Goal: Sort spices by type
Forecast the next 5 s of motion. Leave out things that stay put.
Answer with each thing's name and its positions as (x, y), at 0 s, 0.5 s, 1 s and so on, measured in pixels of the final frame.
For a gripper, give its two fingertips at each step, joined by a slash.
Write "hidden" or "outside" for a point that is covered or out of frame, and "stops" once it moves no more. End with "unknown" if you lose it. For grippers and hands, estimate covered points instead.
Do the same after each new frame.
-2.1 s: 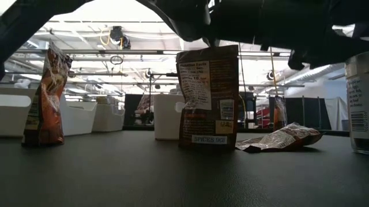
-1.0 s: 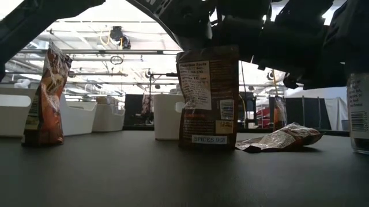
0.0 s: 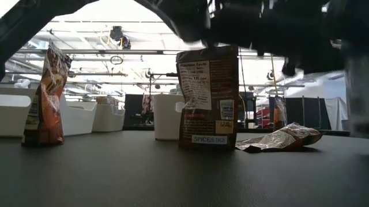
spice jar with white label: (364, 83) (305, 37) (217, 3) (145, 29) (97, 53) (95, 69) (93, 86) (97, 97) (101, 108) (102, 113) (102, 113)
left gripper: (362, 57)/(357, 63) outside outside (157, 16)/(142, 18) (109, 44)/(91, 43) (106, 62)/(89, 61) (103, 79)/(86, 78) (105, 87)/(86, 87) (107, 96)/(87, 95) (116, 85)/(96, 86) (138, 57)/(125, 64)
right gripper: outside (284, 21)/(285, 23) (283, 21)/(285, 23) (281, 22)/(284, 25) (280, 27)/(282, 30) (279, 28)/(281, 30) (278, 28)/(281, 30) (279, 28)/(281, 31) (279, 28)/(282, 31) (279, 28)/(282, 31) (269, 25)/(272, 28)

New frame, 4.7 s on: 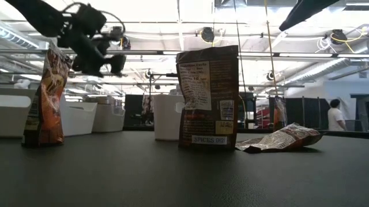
orange and brown seasoning packet: (48, 98) (48, 98) (48, 98) (48, 98) (48, 98) (48, 98) (48, 98) (48, 98) (50, 96) (59, 87) (67, 78)
left gripper: (121, 76)/(101, 77) (149, 44)/(141, 56) (134, 22)/(137, 42) (110, 5)/(121, 30) (98, 0)/(99, 24) (95, 0)/(68, 22) (100, 18)/(69, 43) (82, 49)/(52, 64) (68, 73)/(41, 79) (70, 71)/(52, 74) (72, 69)/(62, 69)
right gripper: (279, 28)/(281, 31) (262, 23)/(265, 25) (225, 36)/(228, 39) (210, 42)/(213, 46) (216, 42)/(219, 46) (228, 39)/(231, 43) (231, 41)/(234, 45) (232, 42)/(235, 46) (232, 43)/(236, 47) stops

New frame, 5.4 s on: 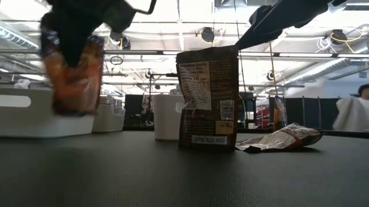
orange and brown seasoning packet: (74, 70) (63, 77) (53, 84) (54, 101) (58, 105) stops
orange and brown seasoning packet: (209, 98) (209, 98) (209, 98) (209, 98) (209, 98) (209, 98) (209, 98) (209, 98) (209, 98) (202, 93) (171, 66)
left gripper: (73, 67)/(71, 64) (62, 75)/(62, 72) (51, 82)/(53, 81) (53, 97)/(55, 96) (56, 101)/(63, 99) (90, 69)/(73, 72) (153, 0)/(140, 18) (169, 25)/(158, 36) (186, 49)/(176, 54) (193, 66)/(186, 66) (164, 49)/(161, 49)

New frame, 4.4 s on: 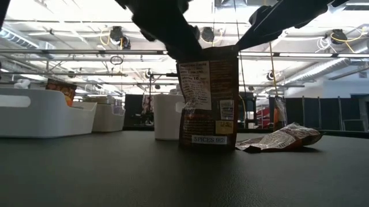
orange and brown seasoning packet: (209, 98) (178, 71) (147, 44) (114, 33) (106, 41) (116, 53) (119, 77) (123, 102) (123, 107) stops
left gripper: (199, 69)/(191, 69) (170, 53)/(166, 52) (140, 36)/(141, 35) (110, 33)/(113, 31) (103, 41)/(106, 39) (113, 53)/(115, 50) (116, 78)/(119, 75) (119, 103)/(122, 100) (131, 71)/(125, 75) (144, 29)/(126, 42) (138, 49)/(112, 55)
right gripper: (233, 47)/(236, 51) (234, 47)/(237, 51) (234, 47)/(237, 51) (234, 48)/(237, 52) (234, 48)/(237, 52) (234, 48)/(237, 52) (234, 48)/(237, 52) (234, 48)/(237, 52) (234, 48)/(237, 52) (234, 48)/(237, 52) (235, 54)/(242, 56)

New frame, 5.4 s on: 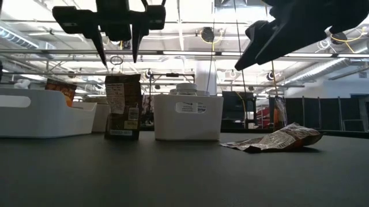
orange and brown seasoning packet: (123, 107) (123, 107) (123, 107) (123, 107) (121, 97) (119, 84) (97, 65) (83, 79) (74, 98) (73, 107) (73, 107)
left gripper: (135, 63)/(108, 70) (139, 68)/(111, 70) (139, 80)/(112, 79) (135, 86)/(109, 87) (129, 79)/(111, 80) (122, 68)/(115, 68) (100, 56)/(97, 56) (84, 70)/(81, 70) (76, 89)/(73, 88) (74, 98)/(71, 97) (87, 94)/(76, 89)
right gripper: (235, 68)/(257, 62) (234, 68)/(254, 63) (234, 68)/(254, 63) (234, 68)/(254, 63) (234, 68)/(254, 63) (234, 68)/(254, 63) (232, 66)/(252, 60) stops

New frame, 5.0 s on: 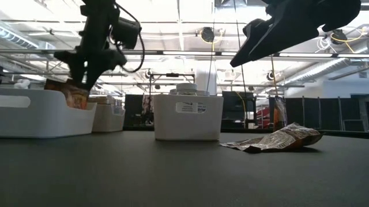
orange and brown seasoning packet: (277, 140) (277, 140) (277, 140) (277, 140) (271, 140) (270, 140) (270, 140) (268, 140) (261, 132) (238, 41) (226, 19)
left gripper: (87, 94)/(76, 89) (110, 52)/(99, 58) (149, 5)/(142, 16) (157, 10)/(152, 15) (151, 10)/(148, 14) (141, 2)/(143, 5) (156, 4)/(158, 22) (171, 23)/(175, 41) (175, 36)/(178, 52) (178, 0)/(186, 13) (189, 0)/(192, 8)
right gripper: (231, 64)/(250, 59) (231, 64)/(250, 59) (272, 90)/(308, 82) (310, 132)/(359, 133) (311, 128)/(368, 132) (301, 124)/(355, 134) (283, 121)/(327, 138) (276, 132)/(306, 146) (281, 126)/(290, 135) (279, 51)/(285, 59) (265, 29)/(271, 34)

